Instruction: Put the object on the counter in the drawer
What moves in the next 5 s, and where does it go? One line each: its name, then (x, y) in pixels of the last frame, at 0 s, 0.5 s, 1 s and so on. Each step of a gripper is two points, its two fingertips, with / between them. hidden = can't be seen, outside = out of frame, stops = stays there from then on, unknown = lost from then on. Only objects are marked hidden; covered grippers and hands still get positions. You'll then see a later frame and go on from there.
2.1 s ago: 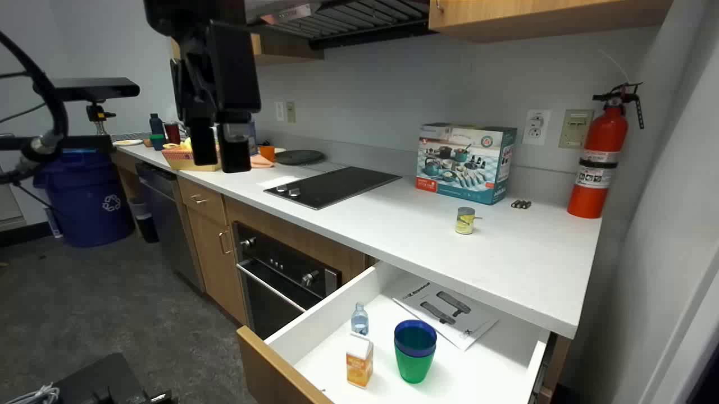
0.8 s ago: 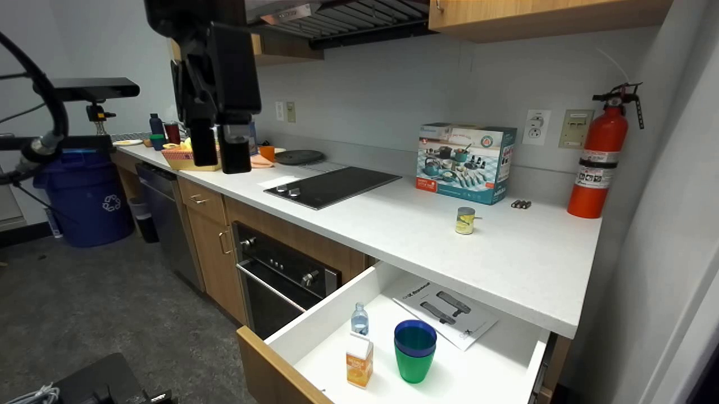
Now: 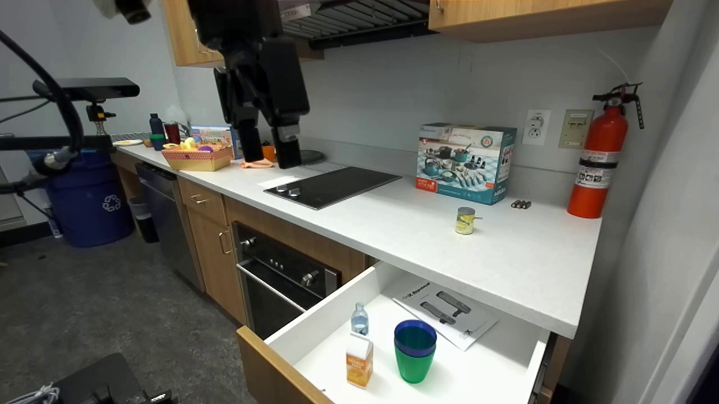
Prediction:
gripper: (290, 167)/(257, 161) (349, 191)/(316, 181) (393, 202)/(360, 190) (400, 197)/(367, 187) (402, 196)/(368, 186) (420, 205)/(386, 194) (438, 201)/(405, 193) (458, 199)/(425, 192) (460, 198)/(428, 191) (461, 200)/(428, 193) (464, 213)/(433, 205)

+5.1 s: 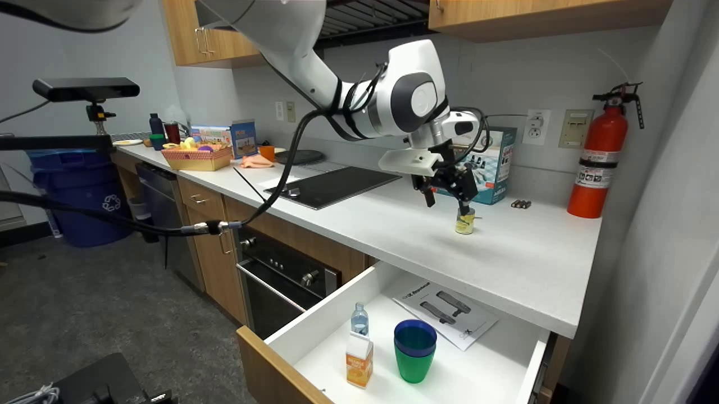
small yellow can: (465, 221) (465, 221) (465, 221) (465, 221) (465, 220) (463, 209) (459, 197) (453, 186) (453, 188) (451, 193) (444, 197)
gripper: (465, 214)/(434, 206) (471, 211)/(441, 205) (477, 215)/(447, 210) (483, 214)/(455, 209) (477, 215)/(462, 213) (480, 208)/(465, 206) (471, 191)/(456, 189) (465, 181)/(450, 179) (465, 183)/(450, 181) (464, 190)/(449, 188) (457, 189)/(443, 187)

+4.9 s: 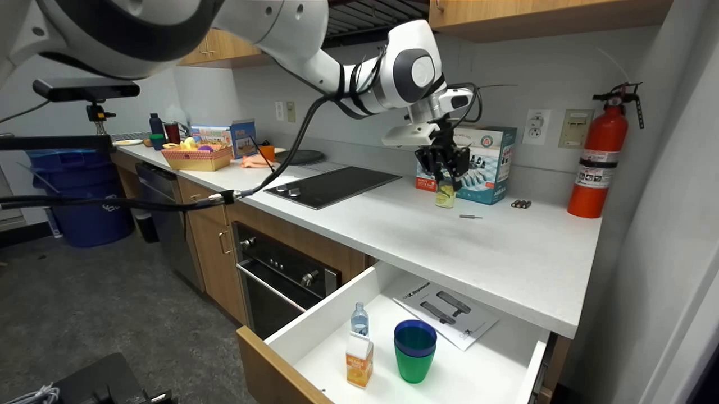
small yellow can: (446, 195) (428, 211) (418, 241) (412, 254) (416, 257) (427, 290) (438, 323) (447, 352) (446, 364) (446, 372) (444, 377)
gripper: (459, 189)/(444, 187) (442, 203)/(427, 199) (433, 237)/(419, 230) (426, 252)/(414, 243) (429, 255)/(416, 246) (462, 277)/(448, 269) (461, 318)/(449, 306) (464, 352)/(452, 338) (459, 367)/(447, 353) stops

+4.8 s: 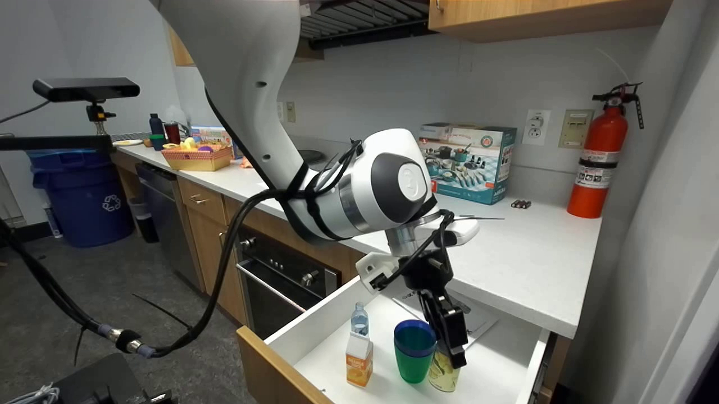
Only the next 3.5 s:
small yellow can: (445, 370) (443, 388) (443, 400) (443, 403) hidden (397, 401) (376, 396) (370, 393)
gripper: (458, 365)/(447, 350) (455, 384)/(445, 368) (455, 400)/(445, 384) outside/(445, 389) outside/(439, 380) (460, 392)/(438, 364) (467, 334)/(434, 316) (467, 256)/(426, 255)

